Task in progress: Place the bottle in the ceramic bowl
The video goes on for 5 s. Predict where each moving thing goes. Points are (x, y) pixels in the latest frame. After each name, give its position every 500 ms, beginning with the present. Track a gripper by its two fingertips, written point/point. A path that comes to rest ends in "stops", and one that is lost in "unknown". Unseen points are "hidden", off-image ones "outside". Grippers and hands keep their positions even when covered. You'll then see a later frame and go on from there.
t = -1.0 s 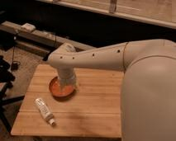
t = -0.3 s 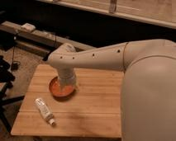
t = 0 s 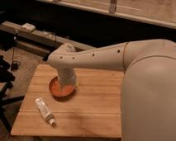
clear plastic bottle with white cap: (45, 111) (45, 111) (45, 111) (45, 111) (45, 111) (45, 111) (45, 111) (43, 111) (42, 110) (42, 110) (41, 109)
robot's right gripper: (61, 93)/(79, 91) (61, 93)/(79, 91) (61, 93)/(79, 91) (60, 94)/(77, 91) (49, 108)/(66, 101) (43, 119)/(59, 110) (38, 123)/(55, 114) (35, 122)/(51, 113) (35, 118)/(50, 108) (35, 117)/(50, 107) (38, 115)/(46, 109)

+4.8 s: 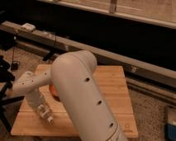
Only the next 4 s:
clear plastic bottle with white cap: (43, 110) (39, 106) (45, 94) (52, 84) (57, 83) (61, 84) (63, 85) stops
robot's right gripper: (37, 117)/(49, 108) (38, 110)/(41, 109) (40, 97)/(41, 96) (51, 87)/(52, 86) (54, 84)/(62, 82) (51, 86)/(68, 81) stops

